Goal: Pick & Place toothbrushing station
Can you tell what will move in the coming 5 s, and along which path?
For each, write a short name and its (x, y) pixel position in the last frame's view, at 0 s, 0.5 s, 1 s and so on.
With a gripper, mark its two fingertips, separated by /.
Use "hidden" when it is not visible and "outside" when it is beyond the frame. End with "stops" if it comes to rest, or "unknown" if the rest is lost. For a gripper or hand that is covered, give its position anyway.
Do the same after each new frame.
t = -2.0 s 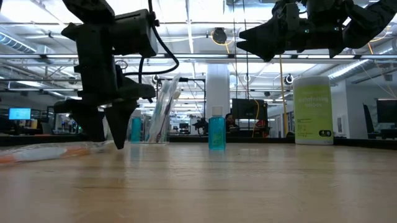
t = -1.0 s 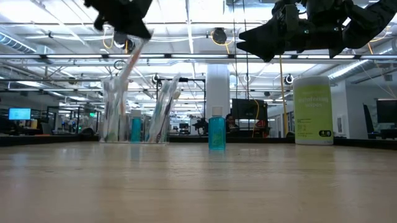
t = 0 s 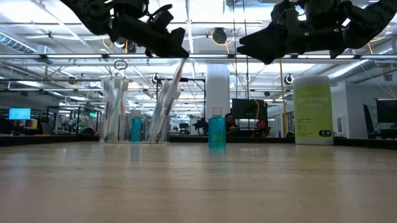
wrapped orange toothbrush: (172, 92) (166, 102) (161, 111) (159, 114) stops
small blue mouthwash bottle: (217, 129) (217, 129) (217, 129) (217, 129) (217, 129) (217, 129) (217, 129) (217, 129) (214, 123) (211, 116) (198, 100)
robot's left gripper: (188, 55)/(188, 55) (178, 69)/(178, 69) (172, 81)/(172, 81) (170, 88)/(170, 88) (162, 92)/(172, 90) (168, 62)/(179, 56) (151, 58)/(159, 50) (154, 40)/(158, 28) (154, 44)/(158, 33) (153, 48)/(158, 37) (177, 65)/(179, 54)
robot's right gripper: (239, 39)/(237, 48) (240, 38)/(237, 47) (240, 36)/(237, 45) (240, 36)/(237, 45) (240, 39)/(237, 48) (231, 79)/(229, 84) (227, 116)/(227, 118) (215, 133)/(217, 135) (208, 139)/(210, 140) (207, 135)/(207, 136) (187, 104)/(188, 106)

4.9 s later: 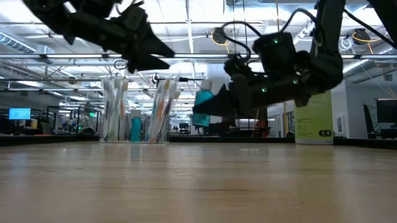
small blue mouthwash bottle: (203, 105) (181, 81) (178, 83) (179, 86) (179, 87) (176, 68) (150, 81) (124, 95) (123, 97) (126, 99) (126, 113)
robot's left gripper: (169, 66)/(174, 54) (183, 63)/(182, 52) (185, 71)/(185, 62) (186, 70)/(186, 64) (185, 71)/(185, 67) (179, 53)/(180, 51) (137, 44)/(139, 43) (125, 81)/(128, 80) (123, 84)/(126, 83) (126, 87)/(129, 86) (129, 103)/(131, 102)
robot's right gripper: (194, 111)/(195, 112) (171, 84)/(172, 86) (167, 85)/(168, 87) (168, 90)/(169, 91) (168, 89)/(169, 91) (168, 91)/(170, 93) (184, 84)/(186, 90) (197, 66)/(198, 73) stops

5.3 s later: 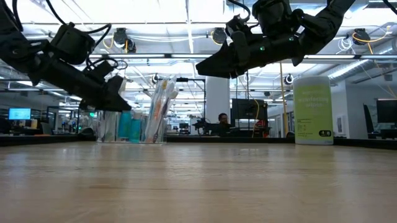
robot's left gripper: (128, 110)/(130, 109) (130, 115)/(132, 114) (128, 114)/(136, 112) (132, 105)/(140, 102) (137, 100)/(144, 102) (132, 105)/(139, 108) (133, 107)/(140, 110) (131, 105)/(139, 109) (128, 82)/(132, 77) (17, 84)/(11, 50) outside

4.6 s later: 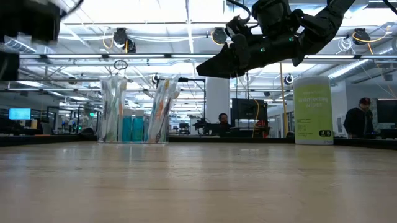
small blue mouthwash bottle: hidden hidden hidden hidden hidden hidden (48, 81) (121, 55) (129, 80) (137, 104) (138, 115)
robot's left gripper: outside outside outside outside outside outside (51, 49)/(44, 46) (117, 37)/(118, 37) (132, 68)/(133, 68) (134, 91)/(134, 91) (135, 99)/(135, 98)
robot's right gripper: (197, 67)/(198, 72) (196, 64)/(198, 70) (196, 64)/(198, 69) (196, 63)/(198, 69) (196, 64)/(198, 69) (196, 64)/(198, 69) (196, 64)/(198, 69) (210, 50)/(212, 55) (211, 53)/(213, 58) stops

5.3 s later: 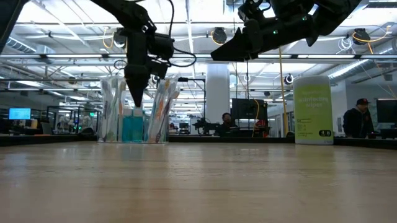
robot's left gripper: (135, 107)/(134, 106) (134, 114)/(133, 114) (133, 114)/(132, 114) (133, 102)/(131, 102) (129, 45)/(129, 38) (95, 10)/outside (99, 56)/(95, 44) (105, 66)/(97, 52) (101, 64)/(93, 51) stops
robot's right gripper: (211, 54)/(213, 57) (211, 54)/(213, 57) (212, 55)/(213, 59) (212, 55)/(213, 59) (213, 57)/(214, 61) (243, 23)/(242, 31) (269, 15)/(267, 25) (276, 26)/(277, 35) (277, 34)/(277, 45) (301, 23)/(296, 34) (306, 33)/(302, 43)

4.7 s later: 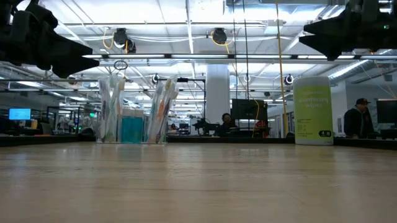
robot's right gripper: (304, 27)/(300, 38) (305, 40)/(301, 49) (303, 62)/(299, 68) stops

